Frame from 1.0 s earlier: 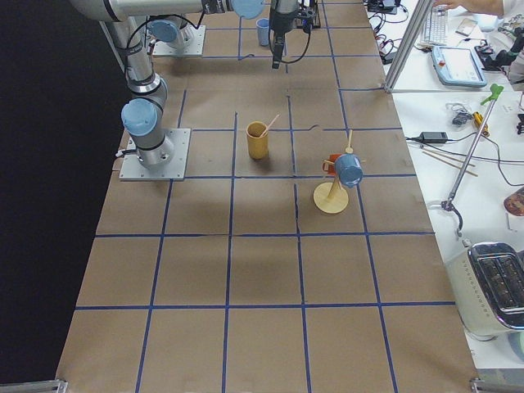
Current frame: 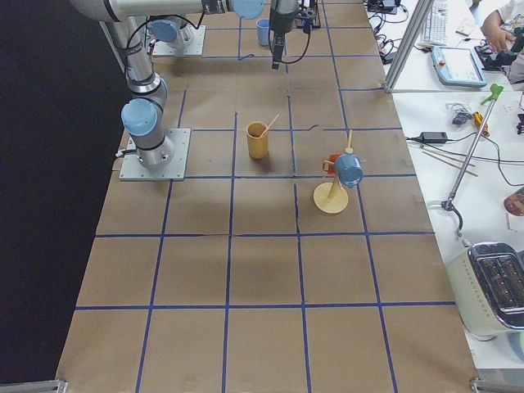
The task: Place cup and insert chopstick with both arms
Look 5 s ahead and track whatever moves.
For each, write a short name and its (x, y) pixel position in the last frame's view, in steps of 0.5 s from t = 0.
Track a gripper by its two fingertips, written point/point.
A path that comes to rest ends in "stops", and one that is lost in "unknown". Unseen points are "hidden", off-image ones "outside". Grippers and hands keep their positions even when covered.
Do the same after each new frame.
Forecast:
light blue cup: (264, 32) (264, 32) (264, 32) hidden hidden hidden hidden (282, 69) (284, 72) (285, 75) (286, 78)
pink chopstick: (266, 131) (266, 131) (266, 131) (266, 131) (266, 131) (266, 131) (267, 130) (268, 101) (269, 91) (269, 83) (272, 74)
right gripper: (275, 70)/(276, 66) (277, 79)/(278, 75) (280, 99)/(281, 95) (276, 119)/(277, 114) (275, 125)/(276, 121) (276, 123)/(276, 120) (281, 116)/(281, 114) (284, 86)/(284, 83) (285, 75)/(285, 72) (285, 67)/(285, 65) (288, 58)/(288, 56)

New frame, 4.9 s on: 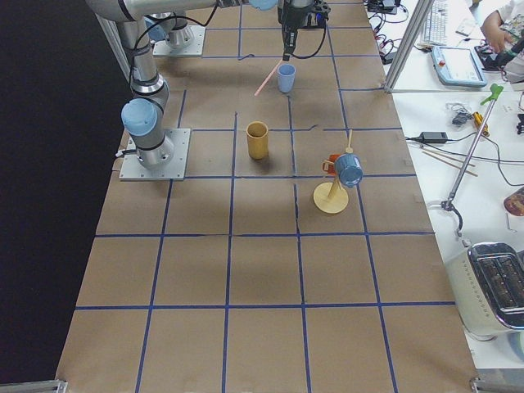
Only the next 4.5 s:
pink chopstick: (269, 77) (284, 62) (298, 48) (297, 53) (294, 59) (292, 65) (293, 71) hidden hidden hidden
right gripper: (286, 61)/(286, 58) (299, 47)/(299, 44) (311, 32)/(311, 30) (310, 39)/(310, 36) (308, 46)/(308, 43) (306, 53)/(306, 50) (305, 58)/(305, 54) (298, 63)/(298, 59) (289, 68)/(290, 65) (280, 74)/(281, 70)

